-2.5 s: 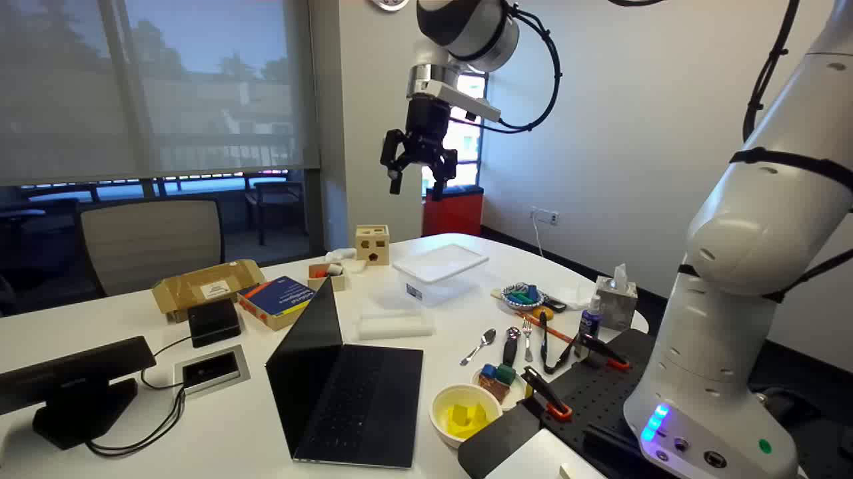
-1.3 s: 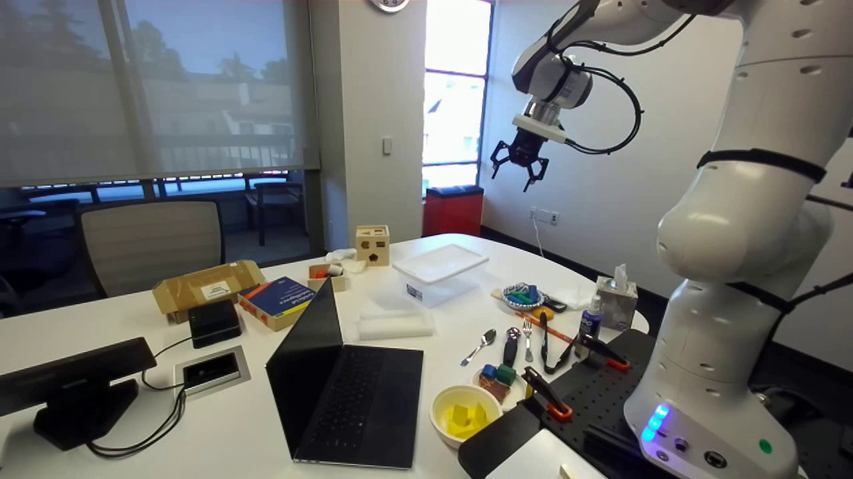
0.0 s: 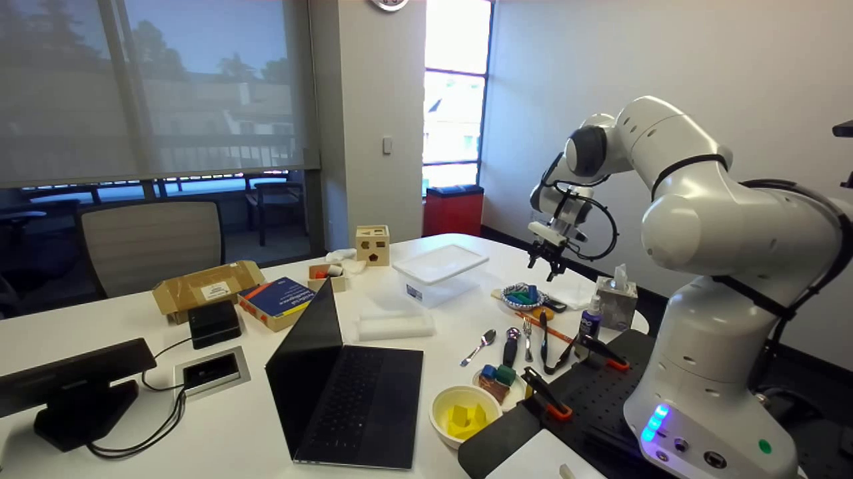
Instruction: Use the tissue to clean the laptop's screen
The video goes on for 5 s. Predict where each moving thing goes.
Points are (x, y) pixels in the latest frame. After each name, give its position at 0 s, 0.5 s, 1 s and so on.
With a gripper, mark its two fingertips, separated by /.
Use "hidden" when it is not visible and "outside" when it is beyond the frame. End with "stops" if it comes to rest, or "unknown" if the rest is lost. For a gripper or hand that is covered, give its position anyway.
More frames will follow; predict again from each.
white tissue: (570, 295) (570, 295) (570, 295) (570, 295) (569, 298) (568, 294) (514, 293) (457, 292) (416, 303) (389, 325) (361, 348)
gripper: (549, 280)/(531, 268) (564, 287)/(549, 276) (568, 300)/(553, 292) (570, 305)/(558, 299) (561, 308)/(559, 306) (564, 292)/(564, 291) (525, 266)/(524, 266) (466, 269)/(465, 268) (395, 284)/(395, 283) (393, 287)/(393, 287) (357, 332)/(357, 332)

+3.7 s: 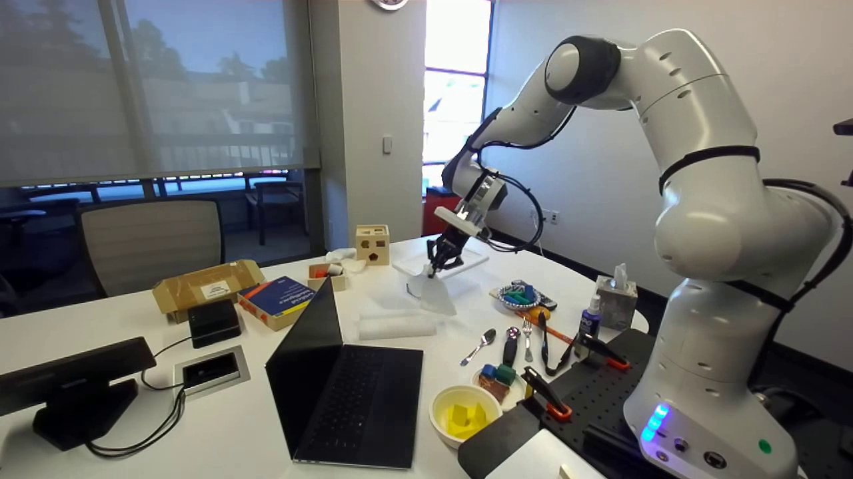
white tissue: (431, 291) (403, 314) (376, 336) (349, 358) (331, 378) (328, 375) (341, 344) (349, 337) (343, 358) (332, 379) (325, 383)
gripper: (431, 278)/(431, 278) (395, 281)/(395, 280) (378, 308)/(378, 308) (342, 345)/(341, 345) (315, 363)/(315, 362) (303, 364)/(303, 364) (324, 318)/(323, 317) (341, 314)/(341, 314) (326, 352)/(325, 352) (310, 377)/(309, 377) (299, 372)/(299, 372)

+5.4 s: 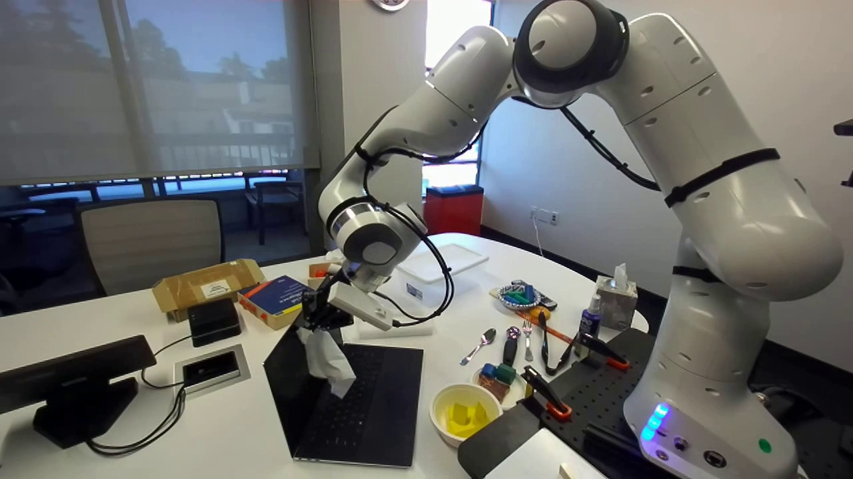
white tissue: (327, 359) (335, 353) (344, 347) (340, 370) (342, 333) (360, 317) (384, 314) (406, 311) (396, 309) stops
gripper: (306, 337)/(306, 336) (332, 300)/(331, 300) (330, 330)/(329, 330) (313, 360)/(312, 360) (325, 317)/(325, 317) (378, 268)/(378, 268) (399, 285)/(395, 282) (407, 292)/(389, 280) (402, 293)/(374, 277) (365, 288)/(331, 275) (336, 295)/(297, 287)

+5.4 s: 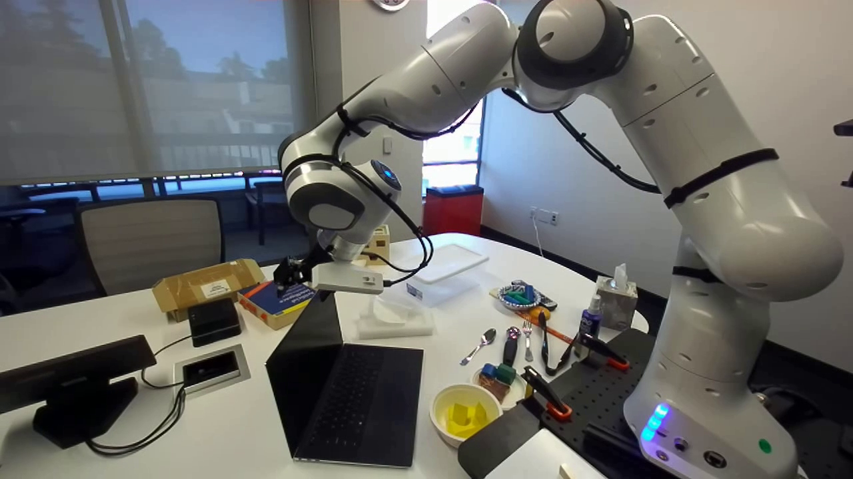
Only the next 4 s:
silver and black laptop: (340, 386) (340, 386) (340, 386) (342, 386) (352, 390) (363, 398) stops
gripper: (322, 299)/(283, 297) (307, 291)/(269, 293) (309, 308)/(274, 315) (329, 320)/(293, 328) (353, 329)/(316, 335) (387, 340)/(350, 344) (438, 368)/(402, 375) (488, 416)/(451, 426) (482, 417)/(444, 427)

